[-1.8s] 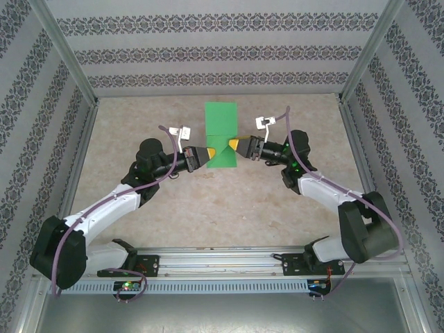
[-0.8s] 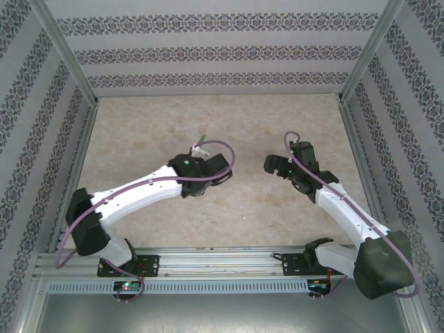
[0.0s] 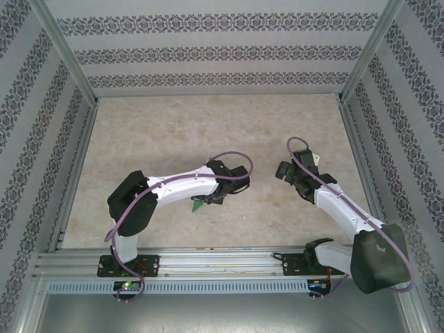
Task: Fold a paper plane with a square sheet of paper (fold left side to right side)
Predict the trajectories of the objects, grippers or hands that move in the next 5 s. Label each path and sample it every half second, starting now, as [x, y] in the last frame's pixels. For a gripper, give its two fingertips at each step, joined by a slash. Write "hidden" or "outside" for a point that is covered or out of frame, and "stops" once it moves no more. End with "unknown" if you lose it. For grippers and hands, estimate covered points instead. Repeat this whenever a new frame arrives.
robot's left gripper: [201, 195]/[202, 195] [215, 196]/[225, 197] [200, 176]/[209, 173] [183, 176]/[190, 172] [186, 177]/[192, 173] [185, 180]/[191, 177] [191, 190]/[196, 187] [193, 194]/[199, 191] [195, 196]/[200, 194] [199, 193]/[203, 191] [199, 191]/[205, 188]
robot's right gripper: [284, 170]/[307, 180] [283, 171]/[305, 180] [264, 170]/[277, 176] [227, 187]/[229, 187] [218, 190]/[219, 190] stops

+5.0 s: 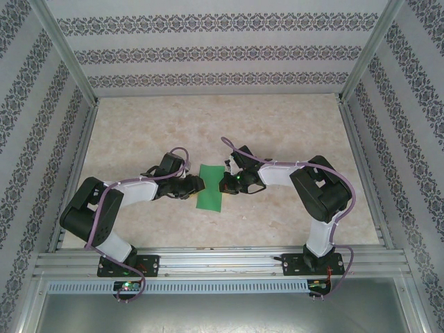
robot's left gripper: [199, 191]/[205, 188] [199, 189]/[204, 186] [198, 190]/[202, 188] [200, 190]/[200, 190] [201, 192]/[201, 192] [201, 192]/[201, 192] [201, 193]/[201, 192] [202, 191]/[202, 191] [199, 192]/[203, 188] [198, 176]/[201, 173] [211, 180]/[213, 179]
robot's right gripper: [221, 191]/[221, 191] [222, 190]/[222, 190] [222, 190]/[222, 190] [222, 189]/[222, 189] [220, 183]/[231, 181] [212, 218]/[222, 204] [205, 210]/[212, 199] [210, 204]/[210, 204] [213, 199]/[213, 199] stops

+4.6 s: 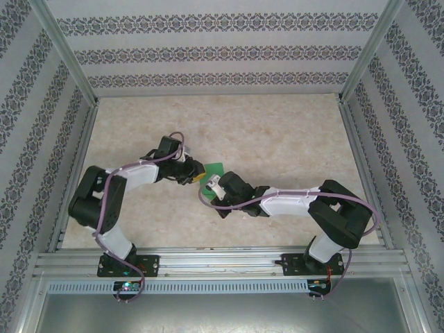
robot's left gripper: [203, 176]/[206, 173] [211, 181]/[213, 180] [212, 181]/[213, 180] [212, 181]/[213, 180] [212, 179]/[214, 178] [216, 174]/[218, 172] stops
robot's right gripper: [213, 202]/[214, 202] [215, 202]/[215, 202] [220, 198]/[220, 198] [221, 194]/[222, 194] stops

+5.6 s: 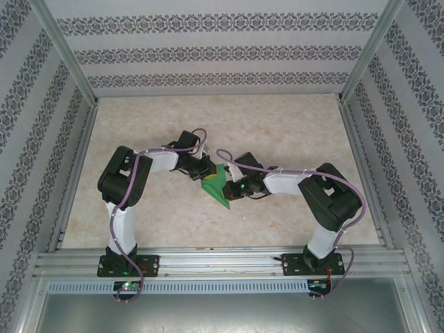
robot's left gripper: [215, 176]/[217, 175] [215, 176]/[217, 175] [215, 175]/[218, 174] [208, 164]/[210, 163] [213, 185]/[215, 184] [216, 190]/[217, 189] [214, 193]/[215, 192] stops

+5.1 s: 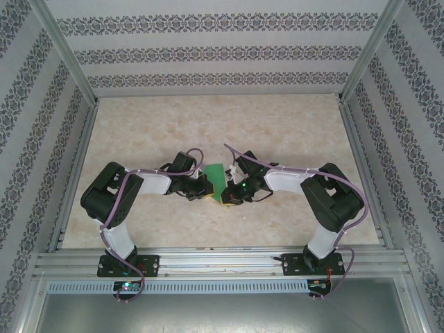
robot's left gripper: [213, 194]/[214, 193] [213, 194]/[214, 193] [213, 194]/[214, 193] [213, 194]/[214, 193] [213, 194]/[214, 193] [213, 193]/[214, 193] [214, 195]/[215, 195] [218, 196]/[219, 196] [216, 195]/[217, 195] [202, 185]/[203, 185] [196, 175]/[196, 175]
robot's right gripper: [222, 203]/[222, 204] [223, 206]/[223, 206] [224, 208]/[224, 208] [230, 214]/[230, 214] [222, 202]/[222, 202] stops

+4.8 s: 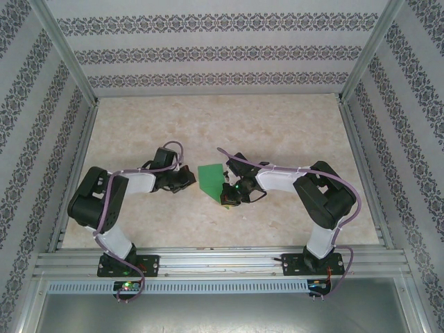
robot's left gripper: [195, 181]/[195, 181] [211, 187]/[211, 186] [214, 189]/[214, 189] [212, 191]/[212, 191] [212, 191]/[212, 191] [212, 191]/[212, 191] [212, 191]/[212, 191] [212, 191]/[212, 191] [210, 175]/[215, 173] [192, 174]/[199, 172] [192, 176]/[199, 173]
robot's right gripper: [224, 205]/[224, 205] [224, 205]/[224, 205] [224, 205]/[224, 205] [223, 204]/[223, 204] [216, 201]/[217, 201] [216, 201]/[216, 201] [221, 206]/[221, 206] [229, 211]/[229, 211] [230, 192]/[238, 192] [222, 192]/[230, 190] [223, 189]/[223, 189]

